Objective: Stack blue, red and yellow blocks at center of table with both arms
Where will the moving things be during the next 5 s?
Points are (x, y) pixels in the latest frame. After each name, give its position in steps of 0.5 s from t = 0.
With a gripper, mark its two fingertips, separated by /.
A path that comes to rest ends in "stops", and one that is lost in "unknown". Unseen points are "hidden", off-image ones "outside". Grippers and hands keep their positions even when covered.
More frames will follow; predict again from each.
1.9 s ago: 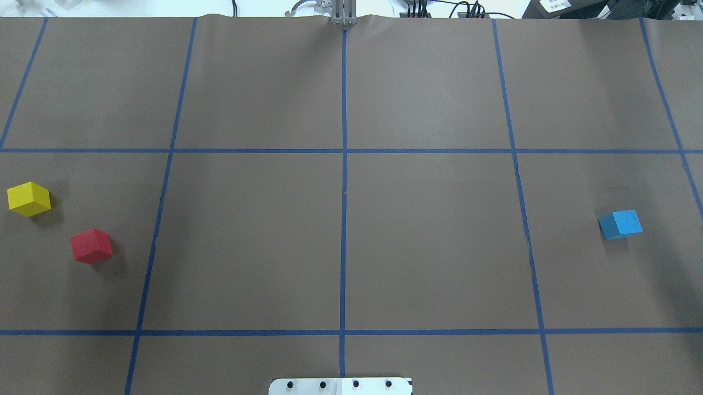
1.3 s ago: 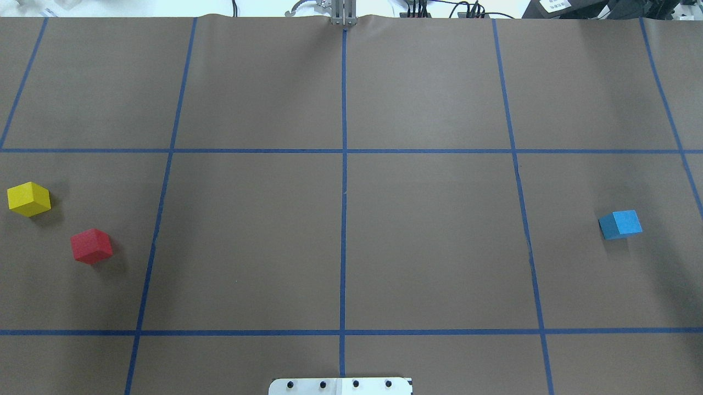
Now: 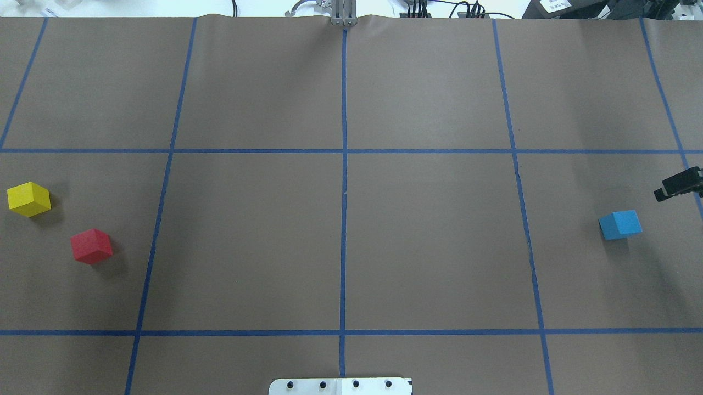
blue block: (621, 225) (621, 225) (621, 225) (621, 225) (618, 224) (612, 222) (556, 204) (451, 194) (376, 194) (346, 194) (345, 196)
robot's right gripper: (660, 196)/(700, 192) (613, 209)/(650, 206) (607, 214)/(642, 209) (608, 223)/(643, 217) (608, 226)/(638, 220) (604, 224)/(626, 220) (553, 202)/(574, 198) (432, 189)/(456, 187) (349, 194)/(374, 196) (334, 192)/(357, 194) (335, 196)/(358, 198)

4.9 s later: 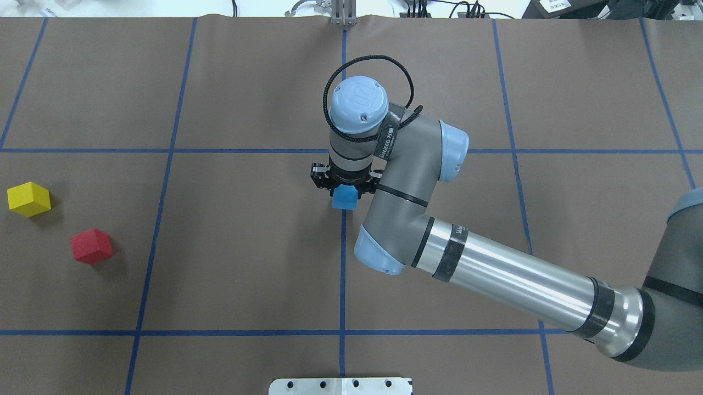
robot's left gripper: outside outside outside outside outside outside outside outside (26, 219)/(70, 205) (63, 248)/(107, 232) (66, 254)/(110, 238)
robot's right gripper: (334, 194)/(358, 196) (334, 198)/(357, 200) (333, 200)/(356, 201) (333, 201)/(356, 202) (334, 201)/(357, 202) (332, 201)/(356, 201) (325, 199)/(364, 198) (346, 190)/(387, 190) (406, 184)/(447, 185) (445, 179)/(486, 182) (462, 180)/(504, 184)

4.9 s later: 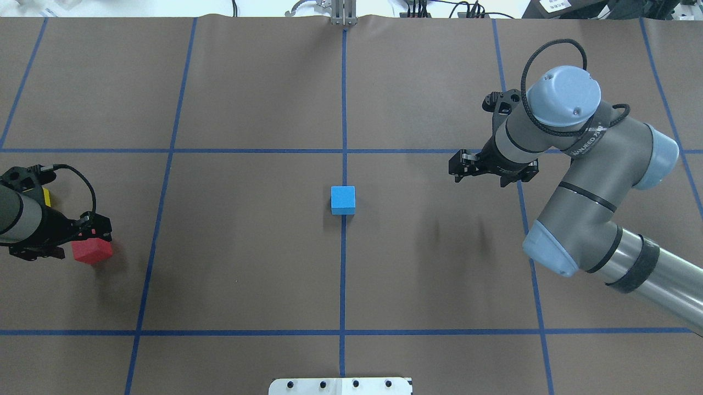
red block: (92, 246) (94, 246) (97, 246) (165, 228) (238, 207) (297, 189) (331, 181) (343, 184) (343, 186) (343, 190) (344, 193)
robot's left gripper: (65, 253)/(109, 238) (69, 253)/(112, 238) (84, 251)/(114, 241) (132, 229)/(157, 221) (234, 210)/(261, 205) (296, 189)/(322, 188) (321, 183)/(346, 183) (330, 187)/(355, 187) (331, 190)/(356, 190) (332, 194)/(356, 194) (333, 195)/(357, 196)
robot's right gripper: (458, 179)/(499, 183) (471, 175)/(513, 180) (492, 167)/(534, 174) (524, 155)/(566, 166) (560, 146)/(604, 156) (597, 154)/(642, 158) stops

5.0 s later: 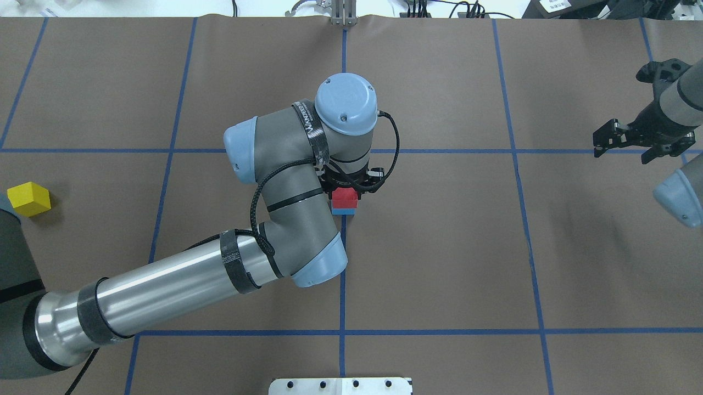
robot's left gripper: (333, 195)/(357, 196) (333, 195)/(357, 196) (332, 194)/(356, 195) (332, 194)/(356, 195) (331, 194)/(355, 195) (331, 194)/(355, 195) (330, 194)/(356, 195) (327, 192)/(361, 194) (321, 181)/(364, 183) (254, 166)/(301, 169) (119, 154)/(167, 160)

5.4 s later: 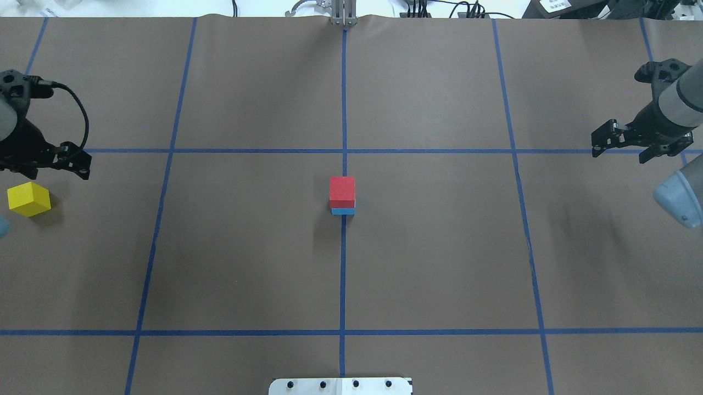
yellow block: (29, 199) (29, 199) (29, 199) (29, 199) (29, 199) (34, 196) (73, 177) (173, 151) (280, 163) (323, 170) (334, 172)
robot's left gripper: (38, 174)/(87, 174) (7, 187)/(52, 183) (4, 194)/(48, 186) (4, 199)/(47, 189) (4, 201)/(45, 191) (17, 205)/(48, 196) (66, 180)/(89, 172) (168, 150)/(193, 144) (277, 167)/(304, 166) (325, 172)/(352, 172) (331, 175)/(356, 175)

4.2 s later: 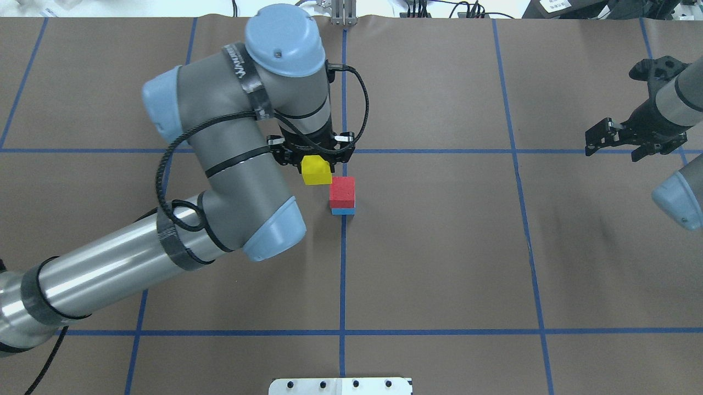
yellow block: (316, 168) (327, 171) (338, 173) (343, 176) stops
robot's left gripper: (304, 169)/(331, 169) (329, 174)/(355, 174) (331, 176)/(356, 176) (329, 177)/(355, 178) (330, 180)/(355, 180) (331, 183)/(357, 183) (331, 183)/(356, 183) (331, 183)/(356, 183) (331, 183)/(357, 183) (327, 183)/(359, 183) (322, 182)/(367, 181)

